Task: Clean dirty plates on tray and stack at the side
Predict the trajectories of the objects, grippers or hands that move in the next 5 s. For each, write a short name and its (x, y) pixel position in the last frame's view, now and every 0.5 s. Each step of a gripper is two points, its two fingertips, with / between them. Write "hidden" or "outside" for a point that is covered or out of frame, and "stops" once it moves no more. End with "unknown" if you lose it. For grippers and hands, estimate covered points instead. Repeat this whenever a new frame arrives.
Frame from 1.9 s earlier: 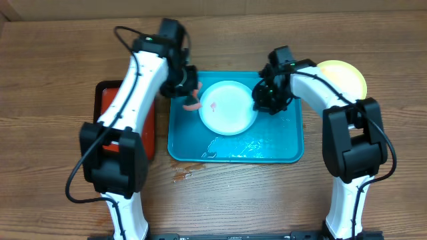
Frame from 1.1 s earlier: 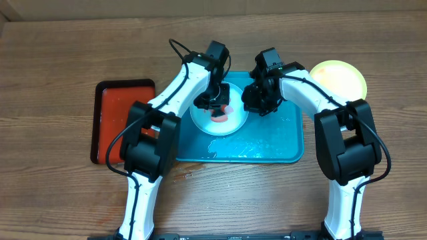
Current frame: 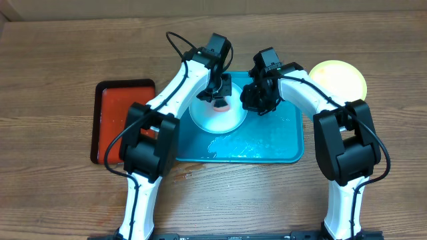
light blue plate: (218, 107) (218, 106) (218, 106) (218, 106) (218, 106) (223, 105) (232, 93) (243, 83) (244, 83) (260, 79) (314, 72)
pink and green sponge: (220, 101) (201, 97) (156, 97) (134, 108) (128, 121) stops
robot's left gripper: (219, 95)/(219, 95) (191, 95)/(192, 95) (152, 85)/(152, 85) (114, 115)/(115, 115) (119, 123)/(129, 117) (111, 92)/(134, 77) (110, 94)/(137, 77) stops
robot's right gripper: (247, 109)/(247, 109) (246, 108)/(246, 108) (246, 108)/(246, 108) (246, 108)/(247, 108) (246, 108)/(246, 108) (254, 101)/(254, 101) (262, 83)/(262, 83) (266, 72)/(266, 72) (263, 75)/(263, 75) (274, 83)/(274, 83) (357, 79)/(357, 79)

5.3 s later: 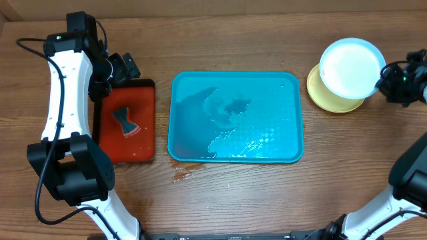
light blue plate: (352, 68) (343, 77) (336, 85) stops
robot's right gripper: (376, 87)/(376, 87) (366, 94)/(369, 97) (331, 91)/(340, 98) (301, 88)/(331, 99) (315, 121)/(349, 132) (314, 126)/(349, 137) (304, 113)/(338, 117) (298, 140)/(331, 130) (298, 138)/(331, 129) (310, 133)/(345, 129) (312, 135)/(346, 134)

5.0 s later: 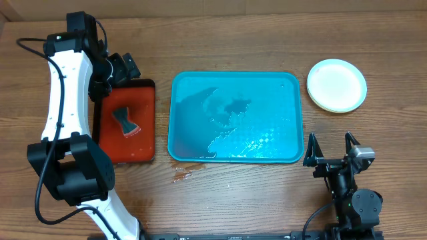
robot's left gripper: (110, 94)/(138, 77) (110, 94)/(138, 77) (110, 95)/(138, 77) (110, 84)/(144, 72) (114, 113)/(150, 111) (113, 132)/(151, 133) (116, 135)/(153, 136) (118, 142)/(153, 140) stops

